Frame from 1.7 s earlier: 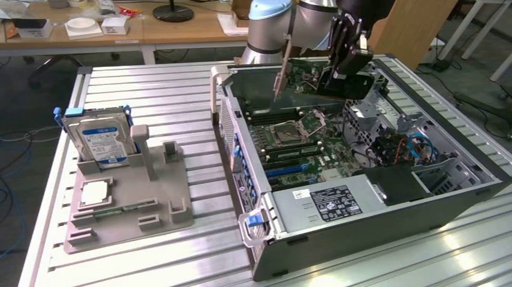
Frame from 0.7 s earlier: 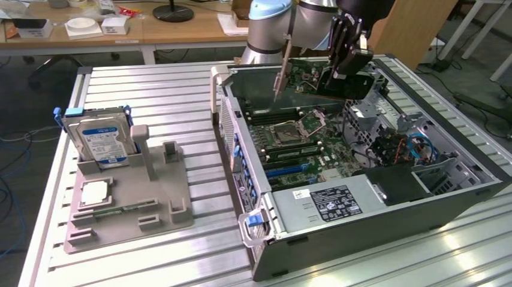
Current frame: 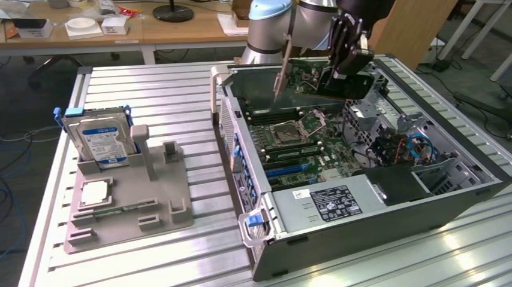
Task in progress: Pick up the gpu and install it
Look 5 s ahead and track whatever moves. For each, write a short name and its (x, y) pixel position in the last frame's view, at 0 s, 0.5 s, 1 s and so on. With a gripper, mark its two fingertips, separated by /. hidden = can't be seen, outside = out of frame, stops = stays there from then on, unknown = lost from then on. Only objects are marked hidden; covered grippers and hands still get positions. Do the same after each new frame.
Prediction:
green and black graphics card: (323, 80) (323, 80) (323, 81) (323, 82) (323, 83) (323, 85) (322, 88) (321, 93) (319, 97) (317, 102) (315, 106)
gripper: (328, 84)/(331, 90) (328, 84)/(331, 90) (328, 85)/(331, 90) (328, 85)/(331, 91) (327, 86)/(331, 92) (327, 89)/(331, 94) (326, 92)/(330, 98) (324, 96)/(329, 102) (323, 100)/(327, 106) (321, 104)/(325, 110) (319, 108)/(323, 114)

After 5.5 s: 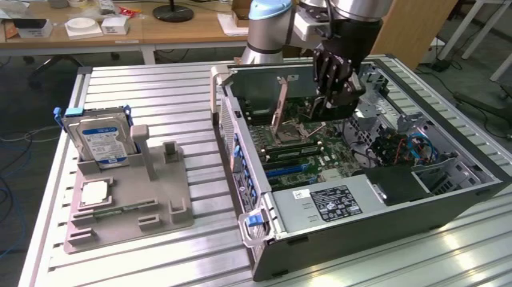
green and black graphics card: (314, 109) (312, 112) (309, 115) (305, 117) (303, 118) (301, 119) (300, 120) (299, 123) (298, 125) (297, 127) (296, 131)
gripper: (319, 111)/(323, 117) (319, 112)/(323, 118) (312, 115)/(316, 121) (309, 117)/(313, 123) (309, 118)/(312, 124) (306, 119)/(310, 126) (305, 121)/(309, 127) (304, 123)/(308, 129) (302, 125)/(305, 131) (302, 127)/(305, 134) (301, 132)/(304, 138)

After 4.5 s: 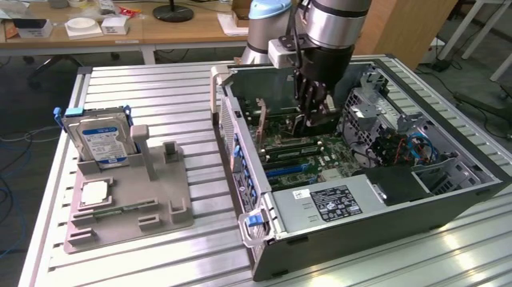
green and black graphics card: (297, 127) (296, 131) (296, 135) (296, 137) (296, 139) (296, 141) (296, 143) (295, 145) (295, 147) stops
gripper: (302, 127)/(305, 134) (301, 132)/(304, 138) (300, 135)/(303, 141) (300, 137)/(303, 143) (300, 139)/(303, 145) (300, 141)/(304, 147) (301, 143)/(304, 149) (300, 145)/(303, 151) (299, 147)/(303, 153) stops

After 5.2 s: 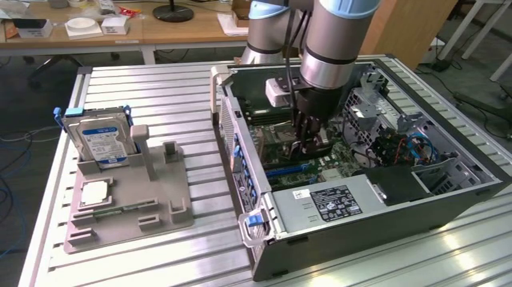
green and black graphics card: (293, 151) (292, 152) (292, 153) (291, 154) (291, 155) (290, 156) (290, 157) stops
gripper: (298, 152)/(301, 158) (297, 153)/(300, 159) (295, 154)/(298, 160) (295, 155)/(298, 161) (294, 156)/(297, 162) (294, 156)/(297, 163) (293, 157)/(296, 163) (293, 158)/(296, 164) stops

